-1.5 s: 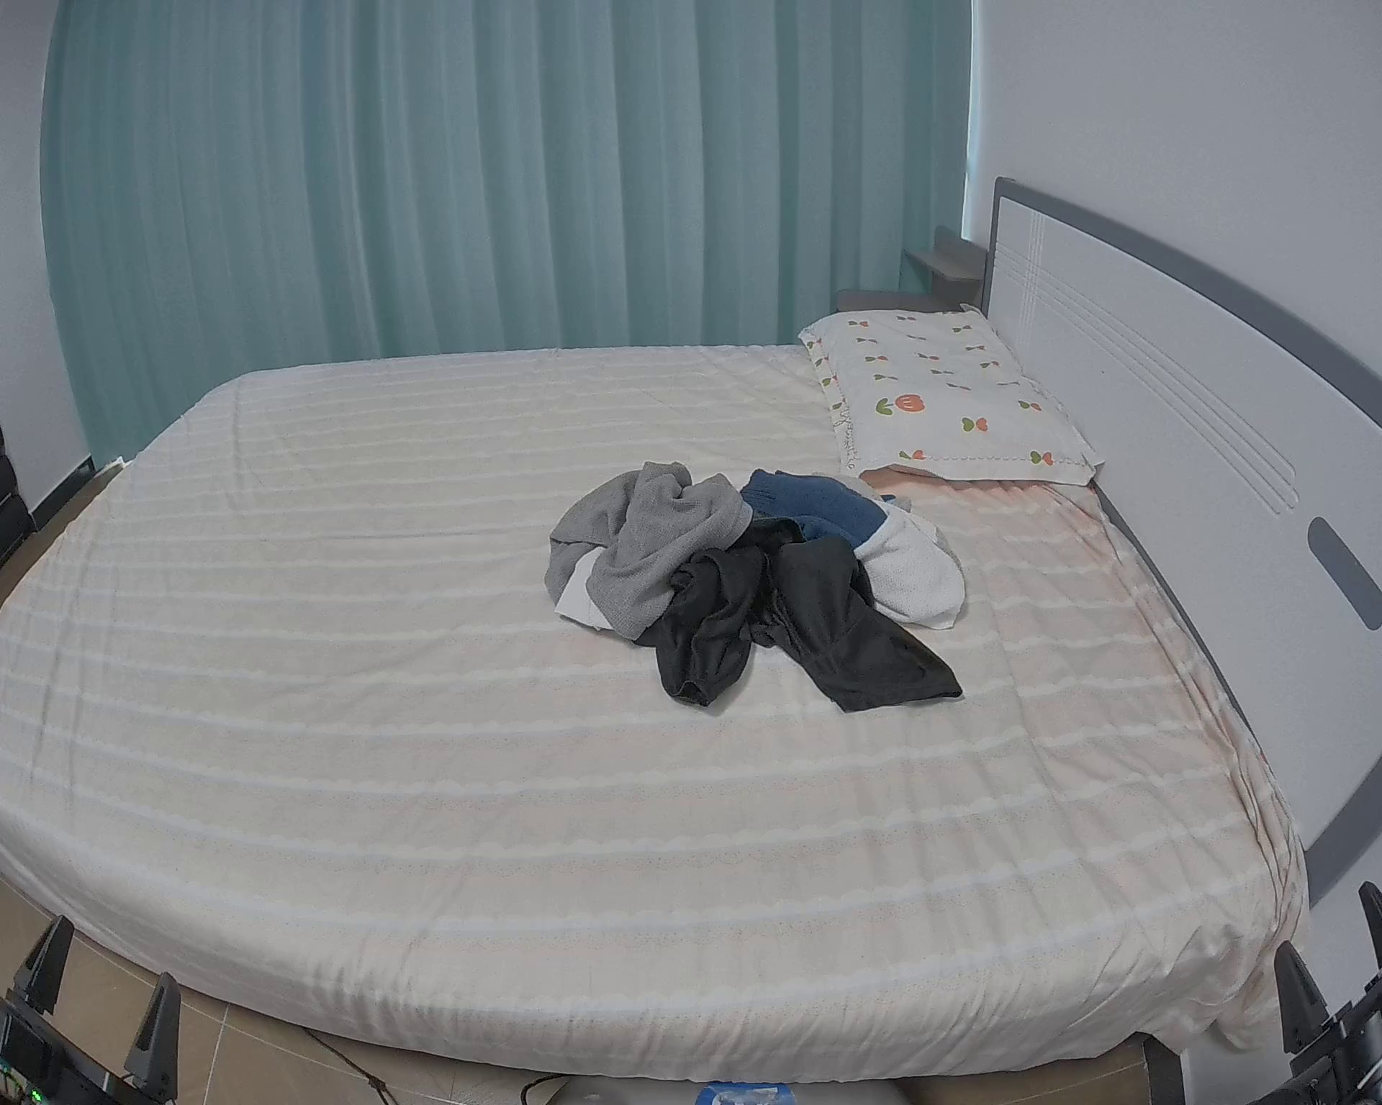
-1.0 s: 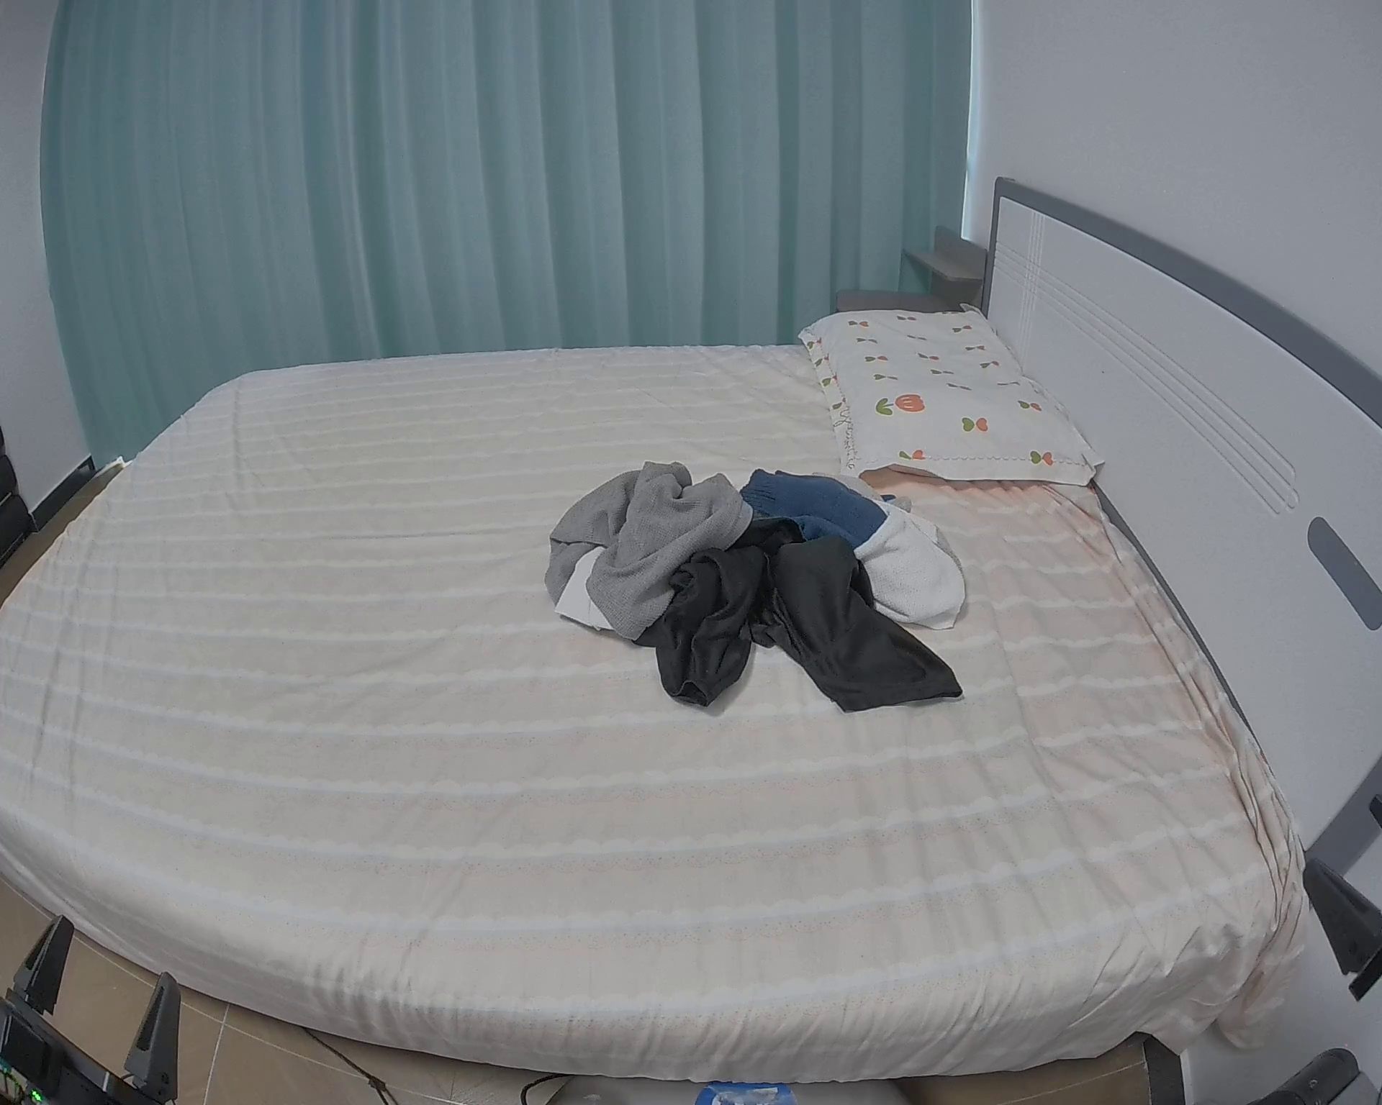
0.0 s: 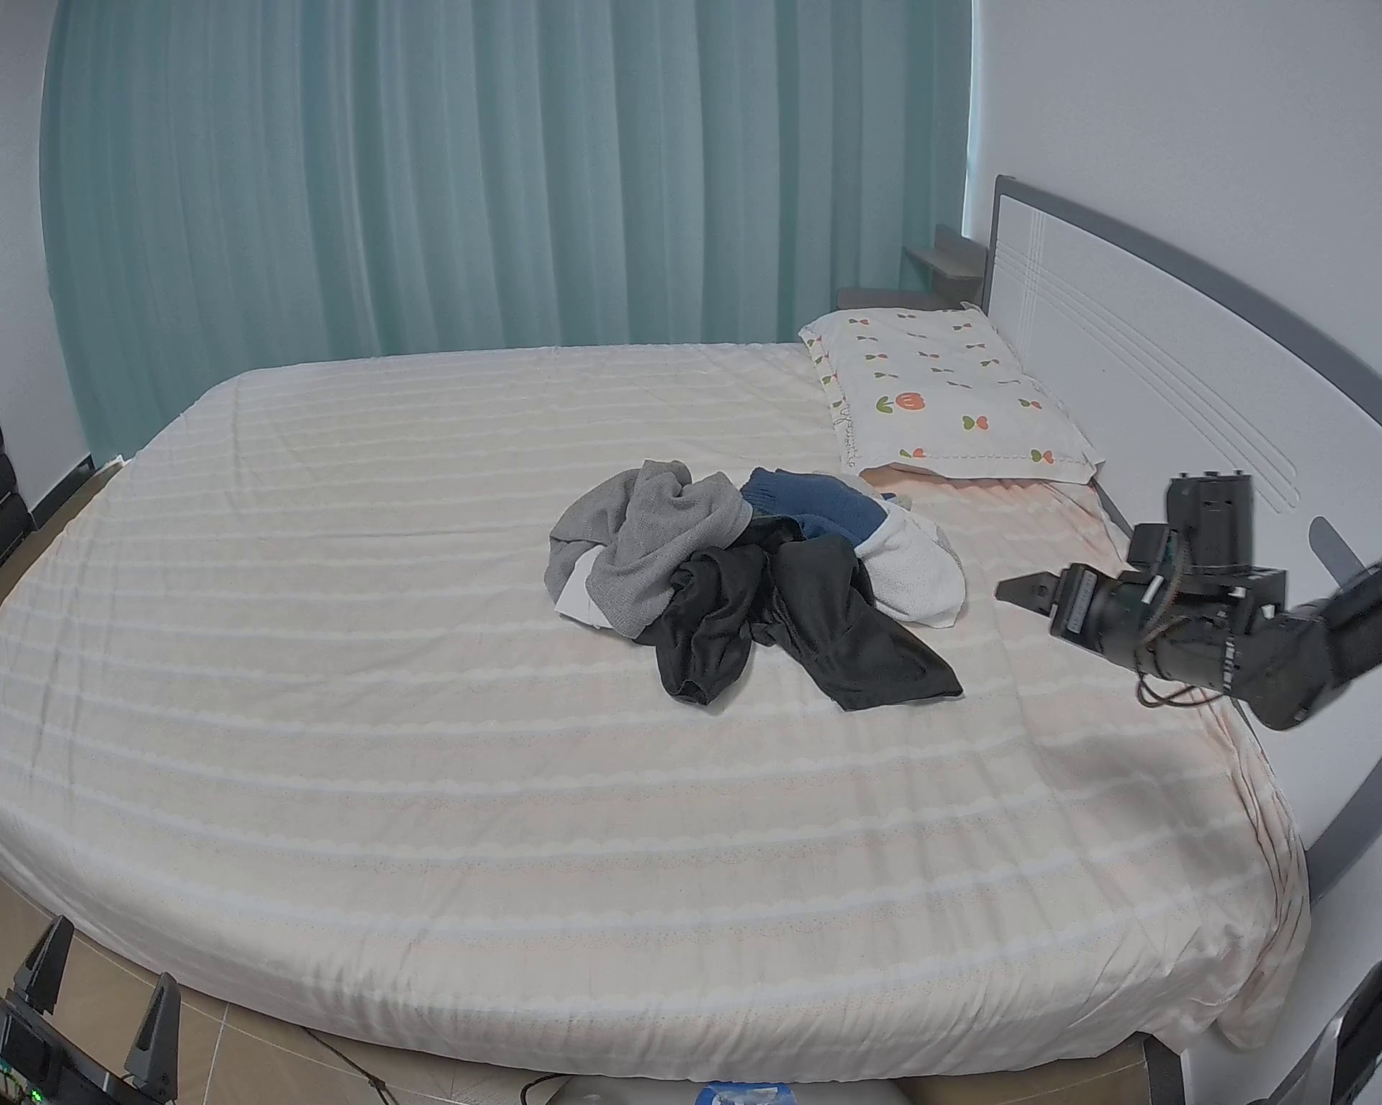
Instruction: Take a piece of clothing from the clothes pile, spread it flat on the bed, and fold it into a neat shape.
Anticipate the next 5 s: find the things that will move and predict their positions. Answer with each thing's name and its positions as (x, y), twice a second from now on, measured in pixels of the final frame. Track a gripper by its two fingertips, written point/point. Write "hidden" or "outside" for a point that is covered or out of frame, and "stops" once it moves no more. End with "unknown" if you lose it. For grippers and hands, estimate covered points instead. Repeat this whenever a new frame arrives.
black T-shirt: (795, 624) (795, 624) (795, 624) (793, 624) (791, 624) (793, 630) (795, 648) (795, 663) (795, 677) stops
robot's left gripper: (71, 922)/(170, 978) (71, 922)/(170, 978) (71, 922)/(170, 978) (71, 922)/(170, 978) (71, 922)/(170, 978) (71, 922)/(170, 978) (71, 922)/(170, 978) (71, 922)/(170, 978) (71, 922)/(170, 978) (69, 919)/(173, 980) (15, 866)/(106, 930)
robot's right gripper: (987, 573)/(1065, 613) (909, 616)/(974, 663) (898, 637)/(961, 681) (886, 631)/(945, 676) (903, 667)/(906, 669) (911, 689)/(914, 691) (915, 708)/(918, 711) (892, 731)/(895, 734) (932, 676)/(935, 678) stops

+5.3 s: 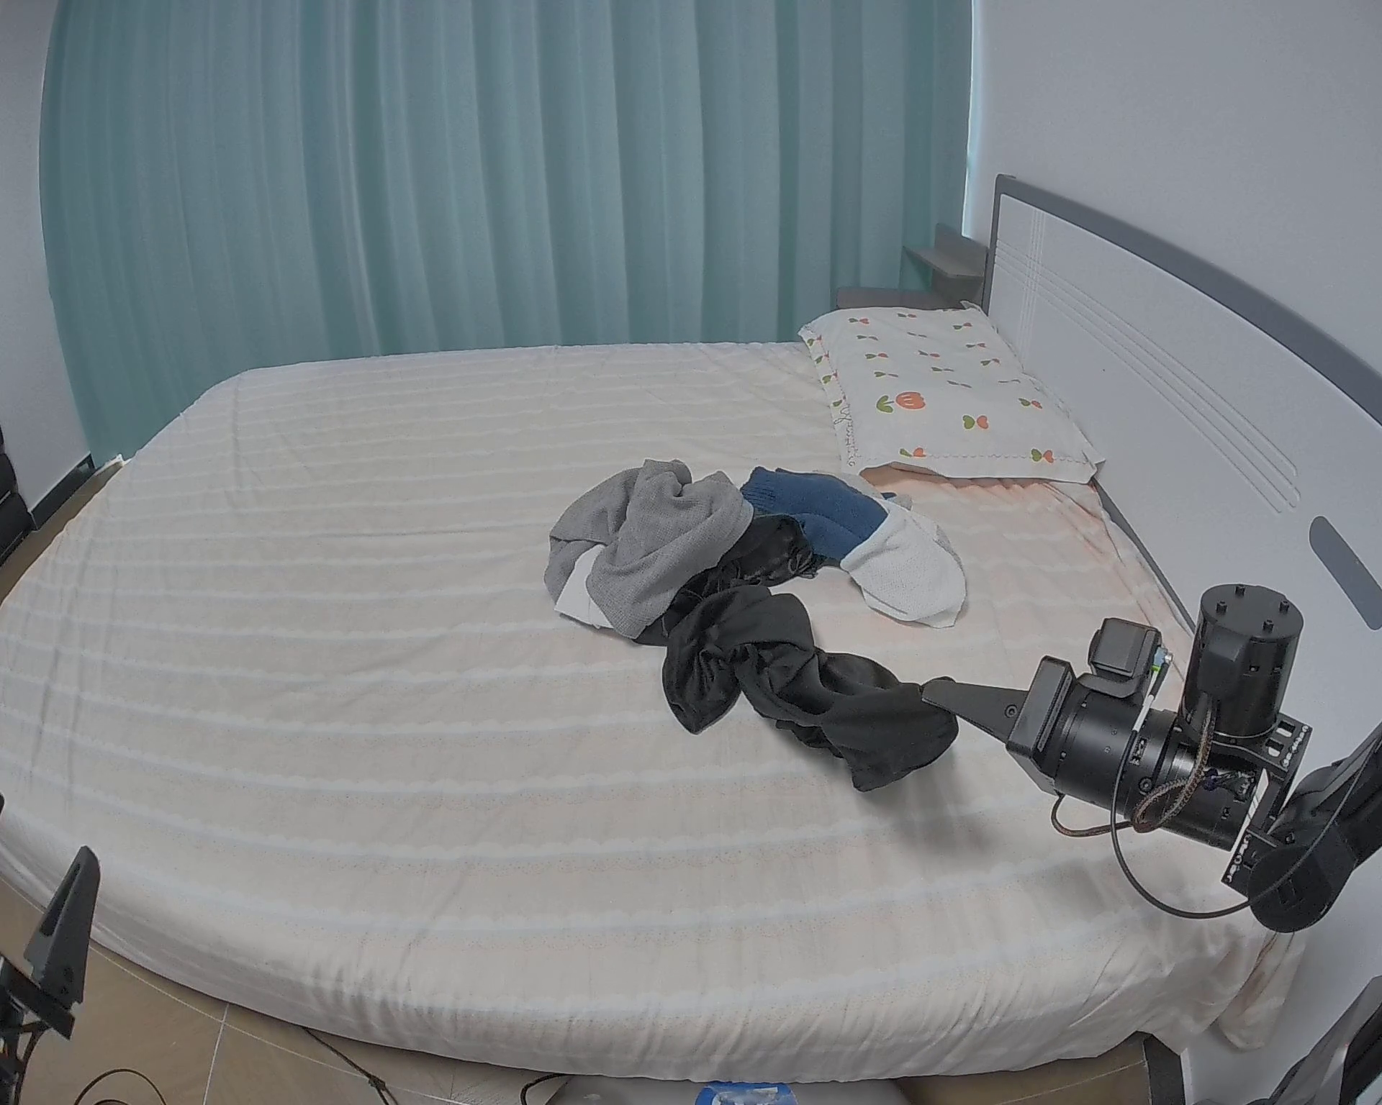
black T-shirt: (797, 682) (798, 685) (810, 681) (823, 680) (832, 675) (844, 661) (855, 670) (866, 678) (828, 703) (790, 728) (758, 738)
robot's left gripper: (15, 784)/(106, 845) (204, 699)/(312, 737) (478, 745)/(593, 768) (642, 741)/(751, 750) (661, 732)/(764, 733) (665, 708)/(761, 702) (678, 706)/(718, 700) (659, 691)/(665, 689) (597, 586)/(604, 582) (559, 641)/(565, 635) (560, 721)/(566, 715)
robot's right gripper: (935, 676)/(938, 679) (929, 668)/(932, 671) (922, 617)/(926, 620) (889, 507)/(894, 512) (922, 443)/(925, 449) (970, 401)/(973, 408) (997, 398)/(999, 404) (1001, 437)/(1003, 443) (963, 348)/(966, 353) (940, 487)/(943, 491) (953, 606)/(956, 610)

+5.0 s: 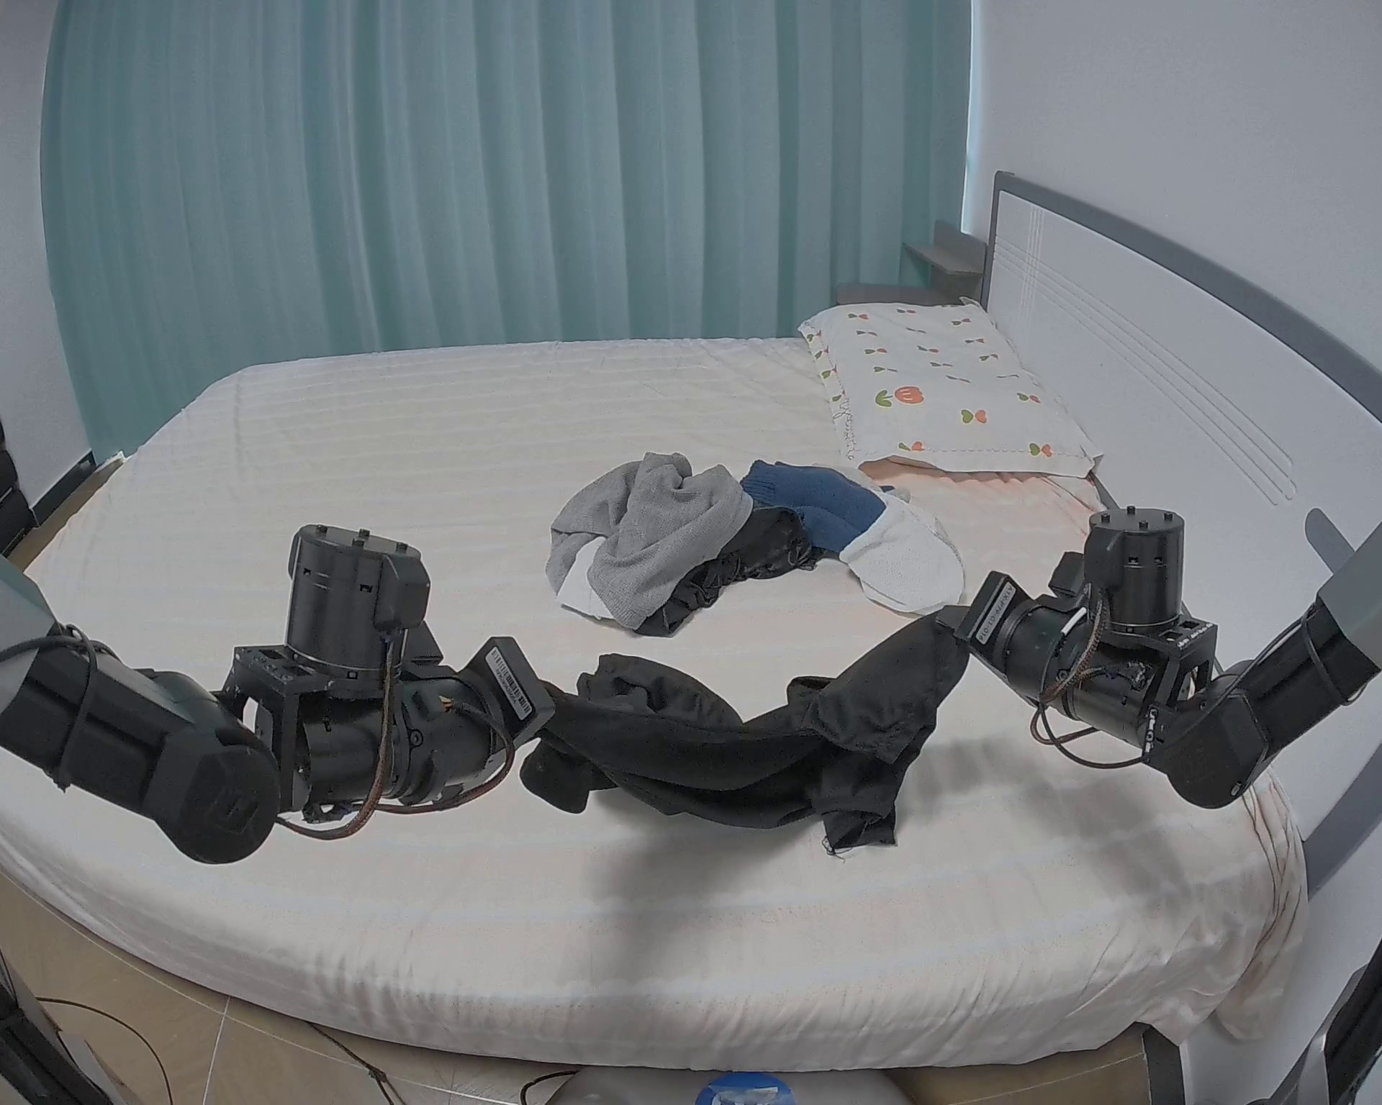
black T-shirt: (758, 738) (754, 736) (760, 736) (768, 728) (777, 724) (783, 724) (786, 724) (788, 732) (788, 719) (788, 706) (767, 578)
robot's left gripper: (560, 721)/(566, 715) (548, 728)/(553, 721) (533, 722)/(538, 716) (508, 696)/(512, 689) (498, 687)/(502, 680) (493, 681)/(497, 674) (489, 679)/(493, 671) (489, 684)/(493, 676) (497, 699)/(501, 692) (466, 702)/(471, 695) (403, 497)/(408, 486)
robot's right gripper: (953, 606)/(956, 610) (955, 616)/(959, 620) (961, 608)/(964, 611) (961, 561)/(965, 564) (966, 549)/(969, 553) (971, 531)/(975, 535) (971, 529)/(975, 533) (964, 536)/(967, 540) (958, 561)/(961, 564) (1053, 535)/(1056, 540) (1251, 172)/(1252, 180)

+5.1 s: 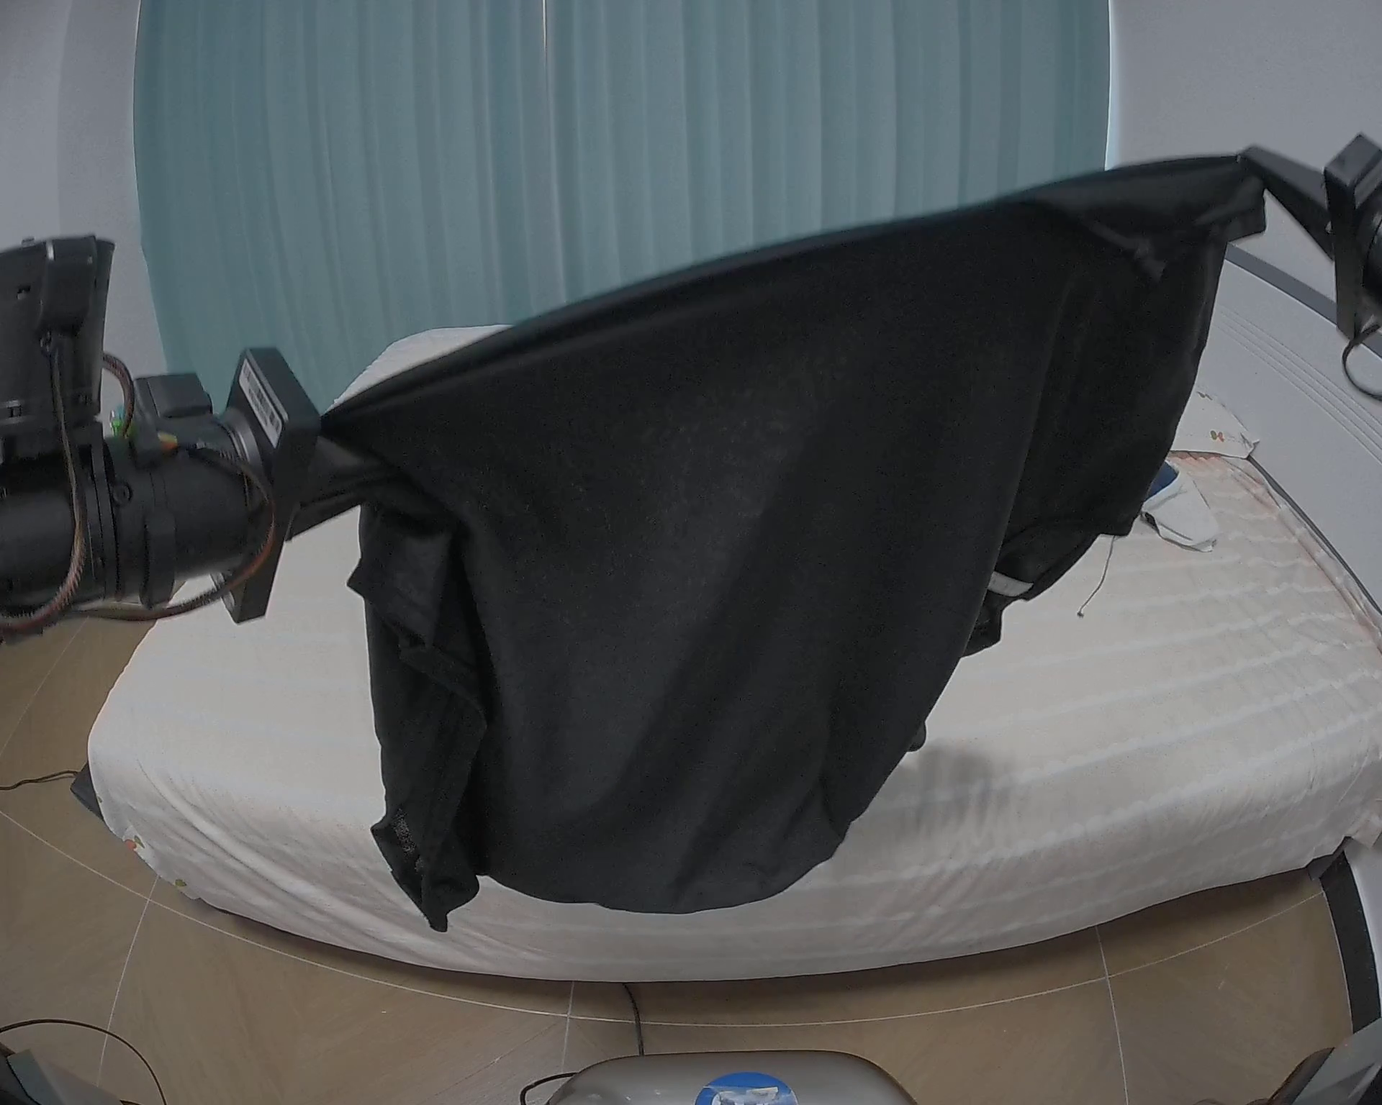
black T-shirt: (760, 537) (846, 550) (827, 643) (813, 725) (805, 778) (803, 792) (803, 792) (804, 781) (805, 768) (803, 758) (788, 763)
robot's left gripper: (394, 453)/(399, 442) (480, 493)/(485, 484) (556, 528)/(561, 521) (601, 573)/(606, 567) (584, 682)/(645, 615) (529, 722)/(595, 654) (508, 803)/(577, 731) (513, 847)/(578, 771) (511, 877)/(576, 801) (520, 881)/(587, 806) (468, 893)/(549, 838)
robot's right gripper: (1267, 113)/(1269, 121) (1163, 113)/(1166, 120) (1072, 231)/(1075, 235) (1012, 387)/(1016, 390) (939, 536)/(993, 574) (973, 608)/(1038, 651) (1021, 685)/(1080, 730) (1045, 761)/(1098, 804) (1047, 785)/(1100, 827) (1035, 794)/(1089, 834) (1026, 809)/(1082, 847)

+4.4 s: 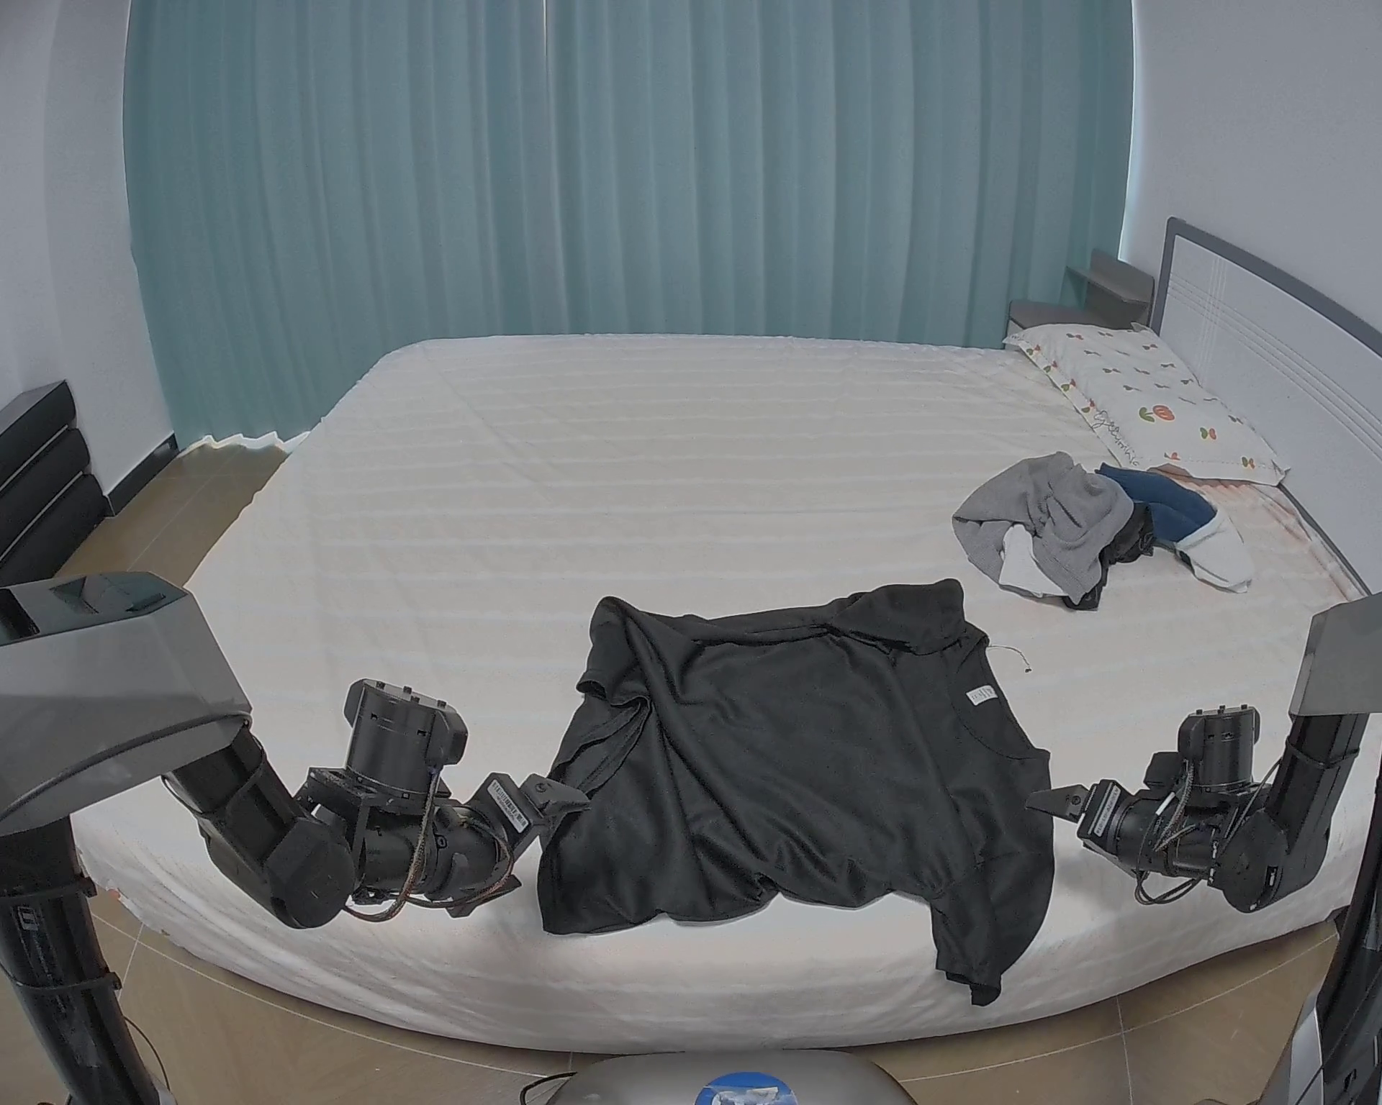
black T-shirt: (805, 757) (791, 762) (777, 766) (762, 771) (758, 772) (756, 774) (761, 781) (763, 793) (760, 805) (760, 809) (760, 835)
robot's left gripper: (520, 882)/(587, 807) (485, 887)/(562, 826) (460, 899)/(544, 850) (482, 904)/(551, 879) (484, 895)/(489, 893) (455, 885)/(460, 883) (429, 907)/(434, 906) (391, 924)/(396, 923) (381, 929)/(442, 916) (392, 876)/(473, 829) (431, 827)/(501, 762)
robot's right gripper: (1038, 791)/(1092, 832) (1027, 806)/(1083, 845) (1018, 819)/(1075, 856) (1010, 825)/(1068, 860) (970, 844)/(1034, 872) (998, 866)/(1009, 870) (1070, 869)/(1074, 869) (1103, 877)/(1107, 877) (1065, 862)/(1122, 861) (1061, 775)/(1122, 798) (1016, 794)/(1075, 824)

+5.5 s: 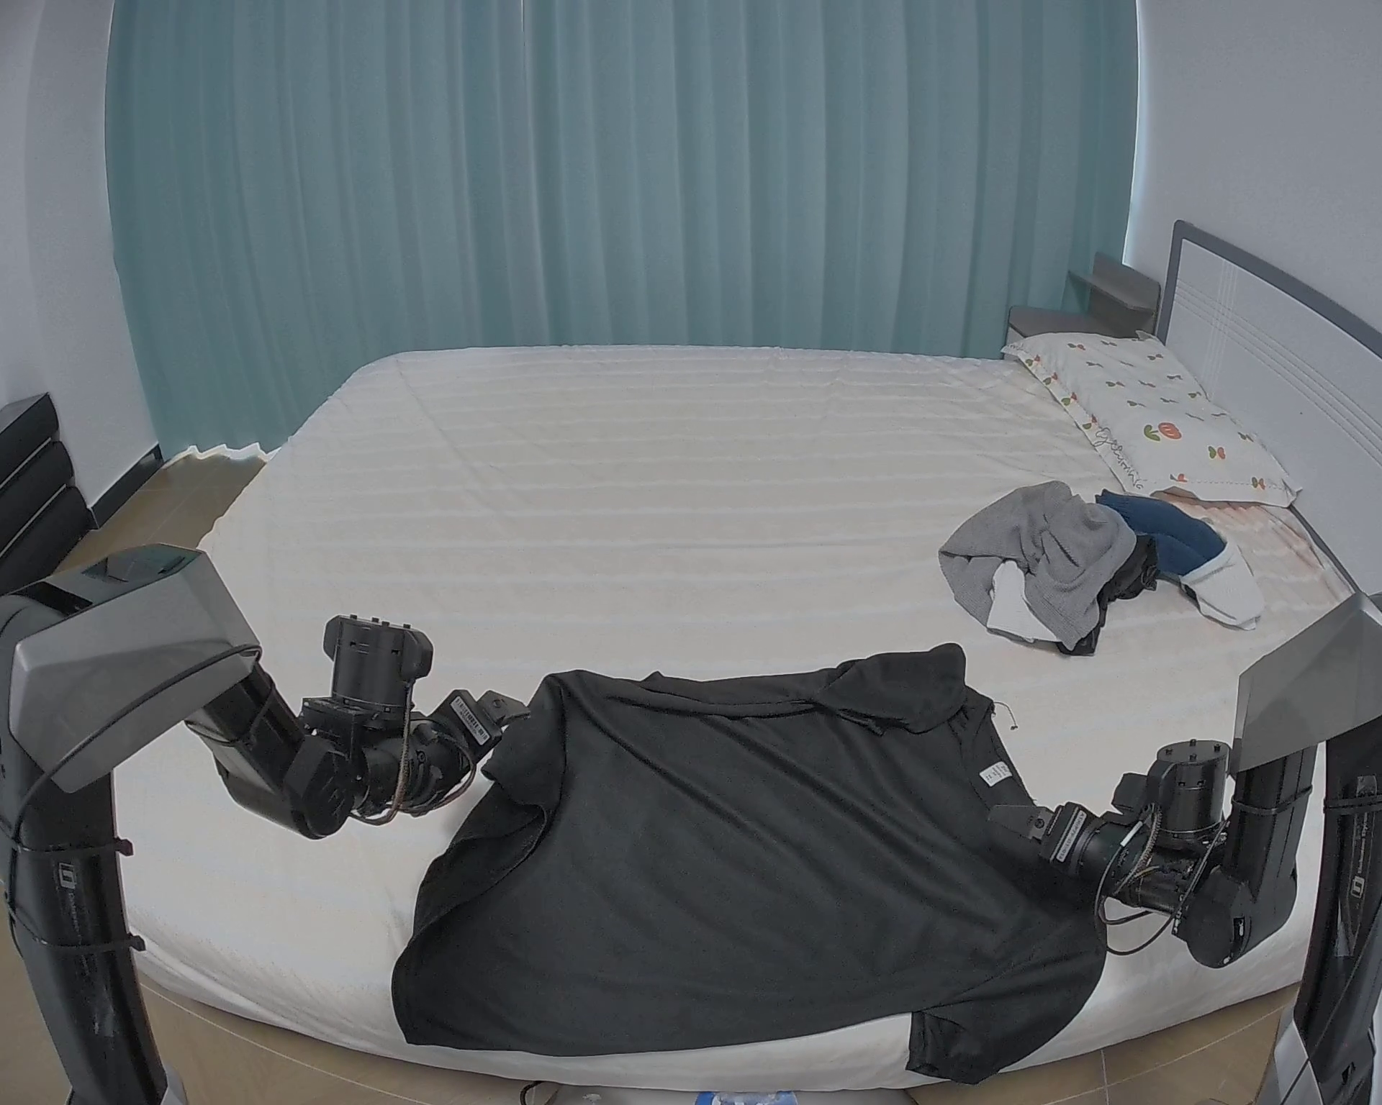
robot's left gripper: (461, 774)/(526, 711) (474, 774)/(543, 720) (496, 720)/(500, 717) (458, 625)/(461, 622) (461, 651)/(466, 647) (422, 696)/(477, 636) (425, 774)/(469, 696) (441, 787)/(476, 705) (443, 800)/(478, 718) stops
robot's right gripper: (997, 804)/(1053, 840) (998, 800)/(1053, 836) (1004, 797)/(1059, 834) (1005, 792)/(1059, 829) (1005, 791)/(1060, 828) (1006, 773)/(1059, 811) (969, 721)/(1027, 762) (891, 691)/(952, 737) (867, 658)/(926, 708) (888, 505)/(932, 562) (905, 546)/(950, 605)

